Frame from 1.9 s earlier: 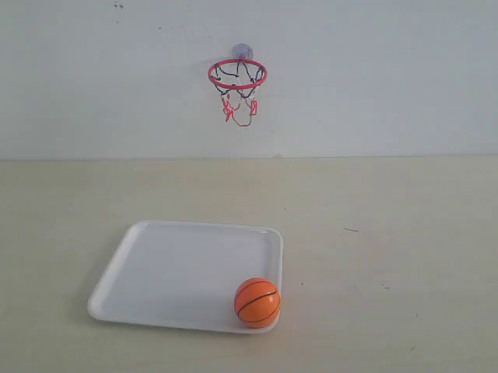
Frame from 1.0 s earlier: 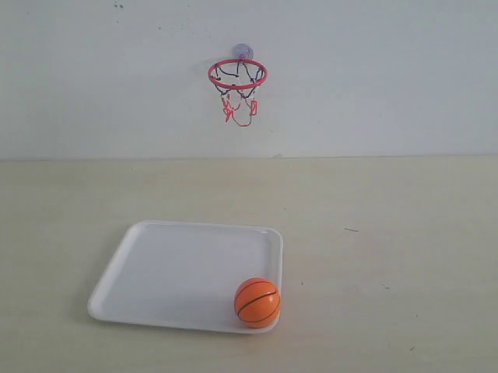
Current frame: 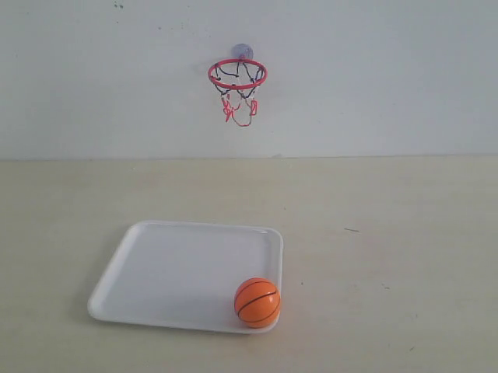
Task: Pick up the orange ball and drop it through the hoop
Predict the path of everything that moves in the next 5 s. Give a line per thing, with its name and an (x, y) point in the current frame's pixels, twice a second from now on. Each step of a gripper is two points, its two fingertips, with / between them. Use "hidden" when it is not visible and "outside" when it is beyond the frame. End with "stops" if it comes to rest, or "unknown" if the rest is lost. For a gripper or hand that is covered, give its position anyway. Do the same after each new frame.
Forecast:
small orange basketball: (258, 302) (258, 302) (258, 302) (258, 302) (258, 302) (258, 302) (258, 302) (258, 302) (258, 303) (258, 233) (283, 172)
robot's right gripper: outside outside outside (482, 206)/(482, 206) (284, 266)/(330, 250) (231, 289)/(293, 292) (225, 296)/(286, 299) (227, 302)/(287, 303) (236, 304)/(277, 300) (232, 248)/(272, 239) (253, 192)/(283, 168)

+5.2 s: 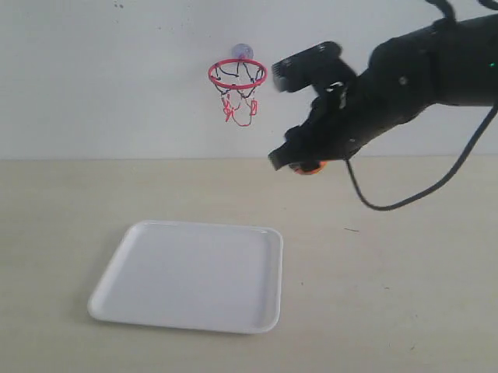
small orange basketball: (307, 152) (299, 72) (268, 33) (251, 31) (246, 38) (243, 42) (239, 70) (203, 165) (159, 180) (156, 169) (164, 191)
robot's right gripper: (292, 160)/(325, 144) (284, 68)/(315, 64) (255, 31)/(281, 35) (238, 35)/(264, 36) (221, 46)/(247, 48) (226, 45)/(252, 48) (230, 44)/(257, 47) (253, 39)/(255, 39) (296, 60)/(296, 60) (369, 80)/(369, 80) (412, 155)/(412, 155)

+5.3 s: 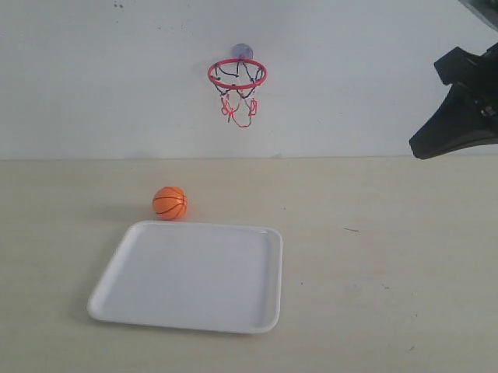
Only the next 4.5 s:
small orange basketball: (170, 204) (201, 204) (232, 205) (219, 205) (197, 204) (191, 204) stops
robot's right gripper: (415, 150)/(415, 150) (415, 129)/(415, 129) (452, 9)/(452, 9) outside outside outside outside stops

